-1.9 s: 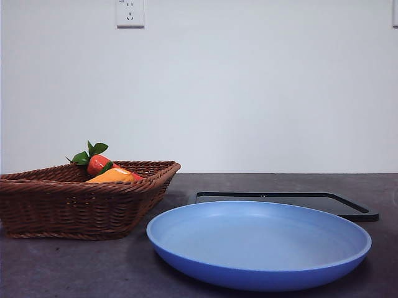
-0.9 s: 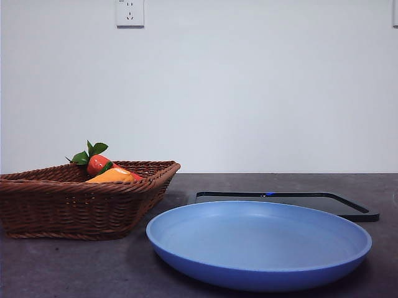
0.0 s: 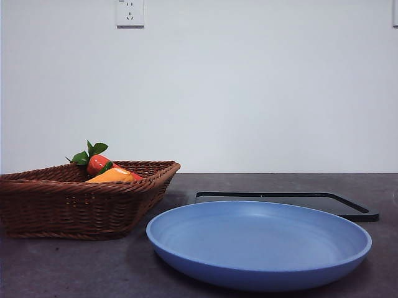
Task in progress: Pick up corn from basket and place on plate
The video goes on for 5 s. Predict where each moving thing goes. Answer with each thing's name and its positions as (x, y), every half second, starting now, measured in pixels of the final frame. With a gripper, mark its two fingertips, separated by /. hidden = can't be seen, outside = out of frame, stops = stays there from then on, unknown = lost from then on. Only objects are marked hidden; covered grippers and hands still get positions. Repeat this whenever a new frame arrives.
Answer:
blue plate: (259, 243) (259, 243) (259, 243) (259, 243) (271, 245) (313, 166) (322, 143) (322, 141) (308, 151) (286, 161) (258, 160)
orange-yellow corn cob: (109, 182) (109, 182) (109, 182) (109, 182) (109, 182) (109, 182) (109, 182) (108, 183) (136, 133) (176, 87) (230, 115)
left gripper: outside outside outside outside outside (39, 123)/(79, 105) (72, 173)/(111, 165) (87, 193)/(122, 189) (122, 143)/(154, 136) (167, 97)/(198, 86) (222, 124)/(255, 115)
right gripper: outside (377, 61)/(394, 83) (343, 147)/(374, 170) (324, 225)/(353, 238) (342, 231)/(351, 237) (384, 146)/(389, 151) (393, 121)/(397, 127) (393, 119)/(397, 125) (376, 133)/(381, 138) (352, 150)/(357, 155) (324, 165)/(329, 170)

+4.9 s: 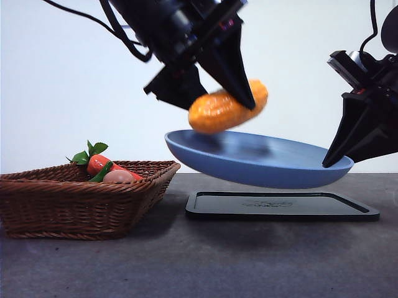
blue plate: (258, 160) (256, 161) (263, 159) (274, 149) (269, 183) (273, 194) stops
orange-yellow corn cob: (228, 107) (242, 144) (285, 152) (296, 144) (287, 178) (288, 187) stops
left gripper: (221, 117)/(253, 108) (225, 150)/(263, 139) (228, 106)/(266, 85) (219, 91)/(256, 66) (216, 76)/(253, 49) (216, 76)/(254, 49) (217, 76)/(252, 50) (221, 74)/(244, 57) (227, 70)/(231, 66) (223, 67)/(227, 64) outside
right gripper: (325, 165)/(330, 170) (323, 164)/(328, 169) (332, 161)/(337, 166) (333, 149)/(338, 153) (323, 180)/(328, 185) (328, 178)/(339, 187) (340, 122)/(362, 134) (337, 69)/(354, 82) (327, 94)/(333, 97) (324, 93)/(330, 96) (309, 86)/(314, 90)

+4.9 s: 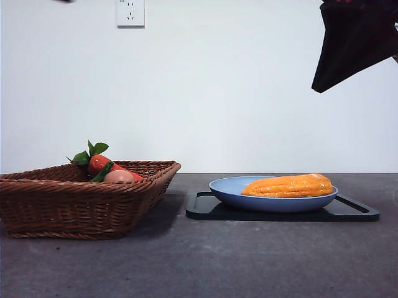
right gripper: (313, 89)/(319, 92) (291, 74)/(296, 78) (273, 51)/(278, 55) (265, 32)/(268, 37) (282, 17)/(285, 21) (309, 4)/(312, 8) outside outside outside outside outside

